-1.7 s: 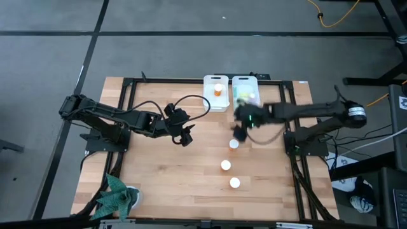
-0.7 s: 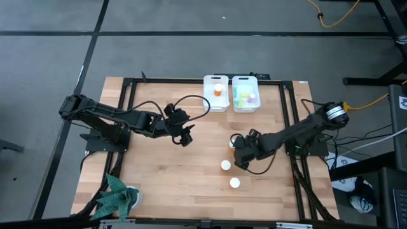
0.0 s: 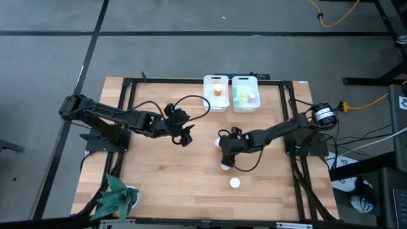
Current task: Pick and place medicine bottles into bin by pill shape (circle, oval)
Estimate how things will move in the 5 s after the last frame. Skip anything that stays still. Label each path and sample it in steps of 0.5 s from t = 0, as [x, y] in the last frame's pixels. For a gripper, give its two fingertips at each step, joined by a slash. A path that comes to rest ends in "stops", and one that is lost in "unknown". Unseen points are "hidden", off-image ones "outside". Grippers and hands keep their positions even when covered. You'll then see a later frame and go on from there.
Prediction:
orange pill bottle with white cap: [219, 144] [218, 143] [216, 143] [214, 143] [212, 144] [211, 145] [210, 143] [209, 142] [212, 126] [216, 101] [213, 99]
robot's right gripper: [222, 151]/[225, 143] [219, 148]/[222, 139] [217, 147]/[220, 139] [213, 146]/[216, 137] [211, 151]/[213, 142] [210, 151]/[212, 142] [209, 149]/[211, 139] [207, 148]/[210, 139] [208, 134]/[210, 125] [215, 101]/[219, 94] [211, 101]/[215, 95]

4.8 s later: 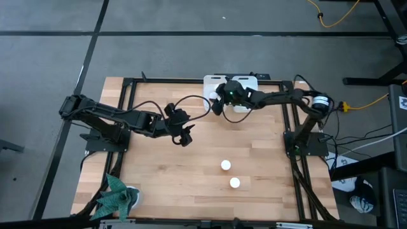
orange pill bottle with white cap: [226, 165] [226, 165] [226, 165] [226, 165] [226, 165] [226, 165] [226, 165] [224, 160] [220, 150] [218, 102] [223, 95]
robot's right gripper: [210, 99]/[215, 94] [210, 101]/[215, 94] [207, 104]/[212, 97] [232, 151]/[233, 140] [237, 167]/[237, 156] [232, 170]/[230, 159] [226, 171]/[223, 160] [225, 172]/[222, 160] [219, 161]/[218, 153] [212, 107]/[215, 99] [219, 97]/[223, 91]

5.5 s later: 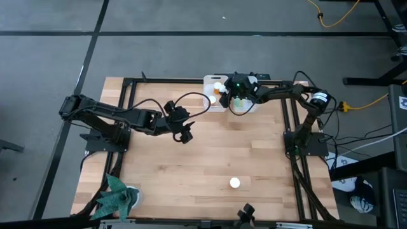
orange pill bottle with white cap: [235, 183] [235, 183] [235, 183] [235, 183] [235, 183] [234, 183] [233, 184] [232, 179] [226, 159] [223, 135] [221, 109]
robot's right gripper: [219, 93]/[224, 87] [220, 93]/[225, 86] [218, 96]/[223, 89] [228, 135]/[230, 125] [249, 180]/[246, 168] [245, 185]/[243, 172] [236, 191]/[232, 179] [233, 189]/[229, 177] [226, 178]/[225, 169] [218, 122]/[222, 113] [220, 99]/[225, 93]

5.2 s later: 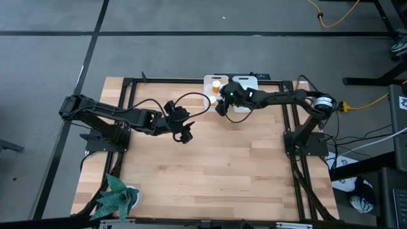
robot's left gripper: [190, 114]/[195, 122] [190, 114]/[195, 122] [190, 114]/[194, 122] [190, 114]/[194, 122] [190, 114]/[194, 122] [190, 114]/[194, 122] [190, 114]/[194, 122] [190, 114]/[194, 122] [176, 115]/[180, 123] [158, 112]/[163, 119] [156, 112]/[160, 119]
robot's right gripper: [217, 100]/[222, 95] [216, 101]/[221, 96] [215, 101]/[220, 94] [211, 133]/[213, 123] [212, 120]/[216, 111] [212, 120]/[215, 112] [215, 141]/[216, 132] [228, 154]/[224, 144] [239, 140]/[239, 129] [254, 138]/[251, 129] [255, 136]/[254, 126]

